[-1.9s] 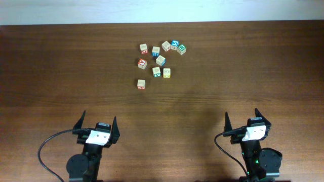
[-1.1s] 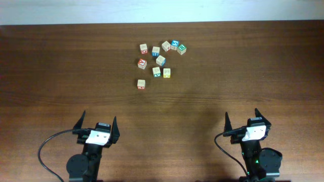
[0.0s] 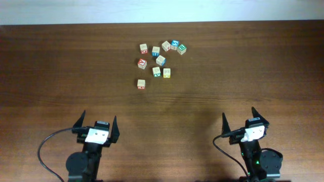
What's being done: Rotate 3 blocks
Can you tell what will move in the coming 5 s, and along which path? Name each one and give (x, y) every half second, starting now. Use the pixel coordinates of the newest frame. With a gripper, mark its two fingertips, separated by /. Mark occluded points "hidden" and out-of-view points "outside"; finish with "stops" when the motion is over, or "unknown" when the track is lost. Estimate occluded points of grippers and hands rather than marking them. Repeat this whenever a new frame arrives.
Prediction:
yellow-sided wooden block: (167, 73) (167, 73) (167, 73) (167, 73) (167, 73) (167, 73) hidden (170, 73) hidden (171, 73) (173, 89)
robot's left gripper: (86, 111)/(113, 116) (87, 91)/(115, 100) (95, 76)/(121, 84) (95, 86)/(119, 82) (88, 89)/(113, 83) stops
robot's right gripper: (224, 113)/(251, 108) (222, 106)/(248, 98) (220, 79)/(243, 77) (183, 73)/(203, 71) (164, 64)/(180, 63) (164, 69)/(178, 69) (165, 73)/(174, 73) (170, 88)/(177, 88) (168, 93)/(181, 92) (166, 69)/(176, 67) (170, 74)/(175, 73)

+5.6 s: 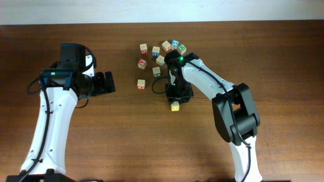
green-lettered wooden block: (156, 72) (156, 72) (156, 72) (158, 72) (160, 72) (159, 86) (159, 92) (157, 106) (163, 111) stops
robot's left gripper: (88, 90)/(113, 84) (86, 83)/(111, 76) (80, 85)/(106, 78) (80, 85)/(106, 78) (80, 86)/(106, 79) (80, 86)/(106, 79) (80, 86)/(106, 79) (75, 86)/(102, 79) (74, 86)/(101, 79) (66, 84)/(93, 74) (62, 86)/(89, 75)
robot's right gripper: (170, 104)/(178, 103) (153, 61)/(169, 59) (151, 63)/(166, 61) (152, 65)/(166, 62) (155, 69)/(162, 68) (155, 87)/(161, 86) (154, 94)/(160, 93) (152, 110)/(158, 108) (159, 110)/(169, 107) (133, 71)/(150, 70) (135, 80)/(147, 80)

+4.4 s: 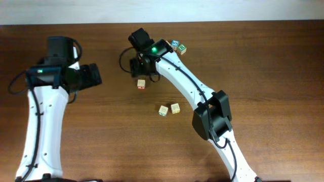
red-sided wooden block: (141, 84) (141, 84) hidden (148, 99) (145, 114) stops
robot's left gripper: (70, 85)/(97, 76) (62, 85)/(89, 75) (62, 87)/(89, 76) (62, 87)/(89, 76) (62, 87)/(89, 76) (63, 87)/(89, 76) (63, 88)/(90, 77) (63, 88)/(90, 78) (65, 88)/(91, 77) (83, 88)/(106, 81) (94, 86)/(116, 80)
robot's right gripper: (134, 72)/(151, 70) (136, 79)/(148, 79) (140, 86)/(148, 85) (145, 100)/(151, 99) (140, 118)/(149, 116) (141, 95)/(153, 92) (162, 54)/(178, 52) (175, 61)/(193, 58) (191, 87)/(209, 85) (181, 89)/(195, 88) (173, 101)/(183, 101)

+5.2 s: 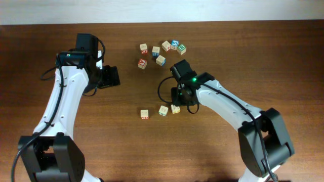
yellow-sided wooden block: (175, 108) (175, 108) (167, 111) (158, 114) (158, 114) (158, 114) hidden hidden hidden (167, 113) (167, 113)
green-lettered wooden block: (163, 111) (163, 111) (158, 112) (150, 117) (150, 117) (150, 117) hidden hidden hidden (148, 107) (148, 107)
robot's left gripper: (94, 86)/(117, 80) (94, 86)/(117, 80) (94, 86)/(117, 80) (91, 86)/(116, 79) (69, 87)/(92, 76) (69, 88)/(92, 77) (69, 88)/(92, 77) (69, 88)/(93, 77) (70, 88)/(93, 77) (72, 87)/(95, 76) (72, 87)/(95, 76)
robot's right gripper: (178, 100)/(183, 100) (181, 102)/(183, 102) (170, 107)/(171, 107) (160, 102)/(163, 101) (140, 103)/(142, 102) (140, 112)/(142, 111) (140, 114)/(143, 113) (147, 128)/(150, 127) (150, 124)/(152, 124) (155, 115)/(157, 114) (148, 100)/(157, 98)

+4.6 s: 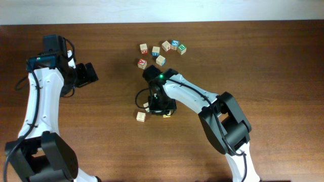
green-lettered wooden block: (148, 107) (148, 107) (149, 107) (154, 107) (157, 107) (157, 107) hidden (159, 107) (161, 106) stops
red-sided wooden block: (141, 117) (141, 117) (141, 117) (141, 117) (141, 117) (143, 117) (145, 115) (148, 109) (152, 106) stops
robot's right gripper: (158, 114)/(160, 114) (144, 96)/(156, 93) (142, 104)/(153, 99) (153, 109)/(160, 106) (150, 110)/(163, 107) (137, 115)/(149, 112) (142, 115)/(147, 115) (147, 105)/(152, 104) (145, 97)/(154, 95) (164, 97)/(170, 96) (176, 101)/(190, 98)

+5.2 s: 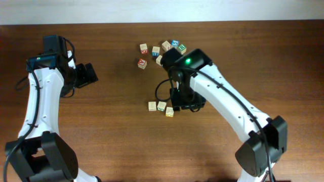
yellow-sided wooden block: (170, 112) hidden hidden hidden hidden hidden (169, 105) (169, 105) (169, 105) (167, 106) (165, 106)
robot's left gripper: (72, 88)/(95, 77) (72, 88)/(95, 77) (72, 88)/(95, 77) (72, 88)/(95, 77) (72, 88)/(95, 77) (78, 88)/(99, 78) (122, 87)/(122, 87) (137, 93)/(137, 93) (146, 94)/(146, 94) (146, 93)/(146, 93) (150, 91)/(150, 91)
robot's right gripper: (179, 110)/(192, 108) (175, 119)/(187, 119) (169, 123)/(177, 123) (170, 120)/(177, 120) (170, 114)/(176, 114) (169, 108)/(174, 108) (172, 98)/(176, 98) (177, 100)/(181, 100) (174, 99)/(178, 100) (173, 100)/(177, 100) (169, 102)/(174, 102)

